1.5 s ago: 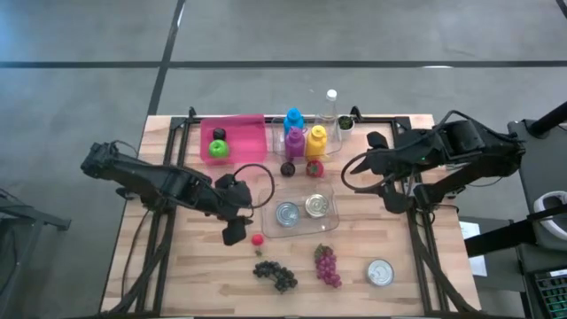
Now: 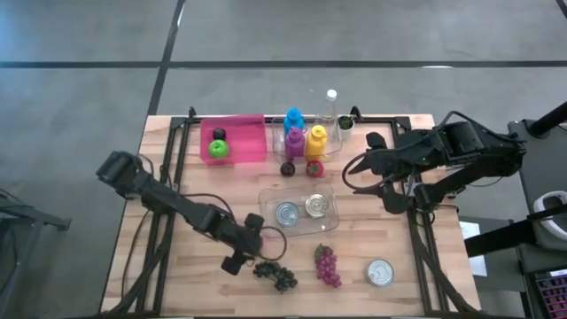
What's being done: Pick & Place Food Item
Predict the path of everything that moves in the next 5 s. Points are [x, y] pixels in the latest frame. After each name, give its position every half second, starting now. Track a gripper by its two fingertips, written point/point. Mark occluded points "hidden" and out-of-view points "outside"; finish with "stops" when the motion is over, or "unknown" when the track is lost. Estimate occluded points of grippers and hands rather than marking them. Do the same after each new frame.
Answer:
robot's left gripper: [261, 247]/[254, 261] [261, 249]/[252, 262] [265, 247]/[257, 258] [261, 242]/[257, 248] [258, 240]/[254, 246] [257, 240]/[254, 245] [255, 243]/[255, 243] [261, 247]/[261, 247] [252, 238]/[252, 238] [244, 191]/[244, 191] [238, 139]/[238, 139]

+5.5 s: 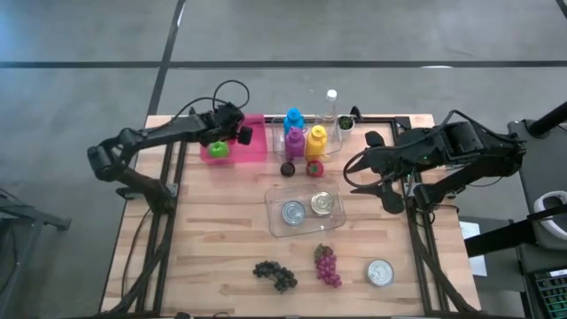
robot's left gripper: [233, 129]/[233, 129] [236, 132]/[238, 132] [233, 130]/[241, 132] [239, 121]/[246, 124] [254, 172]/[256, 179] [254, 239]/[253, 247] [265, 261]/[263, 268] [267, 261]/[265, 269] [268, 262]/[266, 270] [265, 270]/[265, 270] [266, 267]/[266, 267]

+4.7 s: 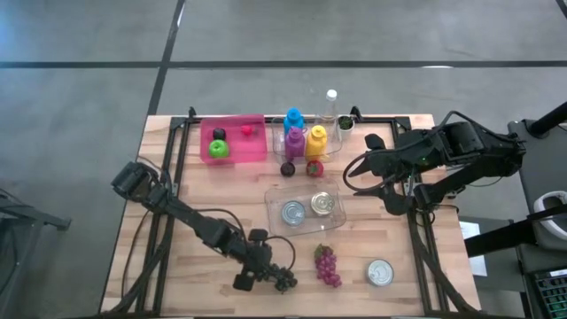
dark grape bunch: [276, 276] [268, 262] [261, 242] [248, 200] [230, 141] [231, 142] [232, 143] [232, 144] hidden hidden hidden
robot's left gripper: [265, 269]/[265, 270] [265, 262]/[265, 262] [258, 238]/[258, 238] [243, 195]/[243, 195] [228, 134]/[228, 134] [222, 119]/[222, 119] [229, 128]/[229, 128] [227, 127]/[233, 129] [235, 124]/[243, 128] [250, 158]/[252, 162] [254, 169]/[257, 174]
robot's right gripper: [354, 194]/[350, 178] [354, 194]/[350, 178] [354, 194]/[350, 178] [354, 194]/[350, 178] [354, 193]/[350, 177] [354, 193]/[349, 177] [354, 193]/[349, 177] [354, 193]/[349, 177] [356, 198]/[352, 182] [366, 228]/[362, 214] [379, 248]/[378, 235]

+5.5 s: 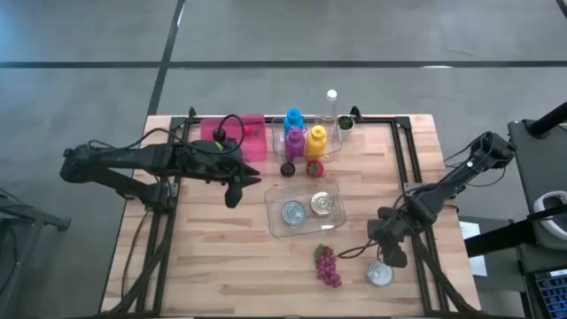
robot's right gripper: [381, 254]/[379, 241] [376, 259]/[374, 247] [378, 257]/[376, 245] [375, 260]/[372, 249] [376, 259]/[374, 247] [378, 259]/[375, 248] [376, 264]/[373, 252] [377, 264]/[374, 253] [375, 263]/[373, 257] stops

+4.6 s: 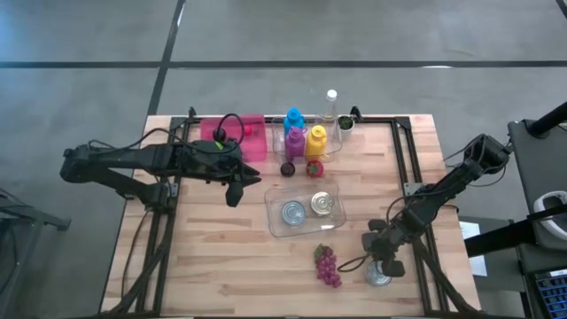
flat can with blue label: [378, 273] [377, 273] [373, 273] [371, 272] [372, 266] [374, 261] [375, 257] stops
robot's right gripper: [374, 260]/[373, 259] [374, 260]/[373, 259] [374, 259]/[374, 259] [374, 258]/[374, 258] [374, 255]/[374, 255] [375, 252]/[375, 252] [375, 250]/[375, 250] [375, 248]/[375, 248] [376, 245]/[376, 245] [387, 232]/[387, 232] [389, 241]/[389, 241]

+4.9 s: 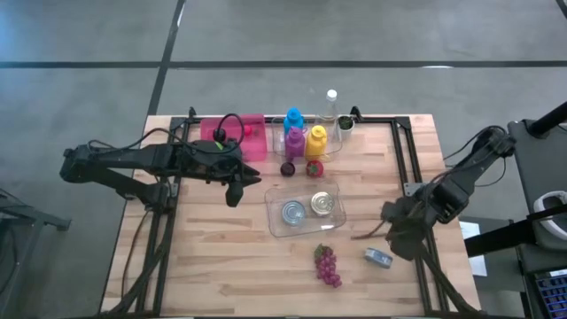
robot's right gripper: [387, 239]/[387, 239] [393, 252]/[393, 252] [393, 259]/[392, 256] [386, 262]/[385, 248] [379, 263]/[384, 248] [375, 260]/[382, 247] [375, 263]/[382, 250] [377, 262]/[384, 249] [375, 262]/[381, 249] stops

